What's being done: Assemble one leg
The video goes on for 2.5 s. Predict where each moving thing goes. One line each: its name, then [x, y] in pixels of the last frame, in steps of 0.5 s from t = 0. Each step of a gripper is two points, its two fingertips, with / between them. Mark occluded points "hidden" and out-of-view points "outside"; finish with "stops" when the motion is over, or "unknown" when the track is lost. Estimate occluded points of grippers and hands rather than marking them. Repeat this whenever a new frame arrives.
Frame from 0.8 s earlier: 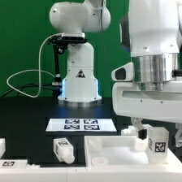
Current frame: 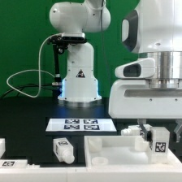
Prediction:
white table leg with marker tags: [159, 147] [157, 147] [156, 147] stops
gripper: [148, 140]/[173, 141] [151, 140]/[166, 142] [150, 139]/[160, 142] [153, 139]/[158, 143] [156, 139]/[155, 143] [162, 128]/[162, 134]

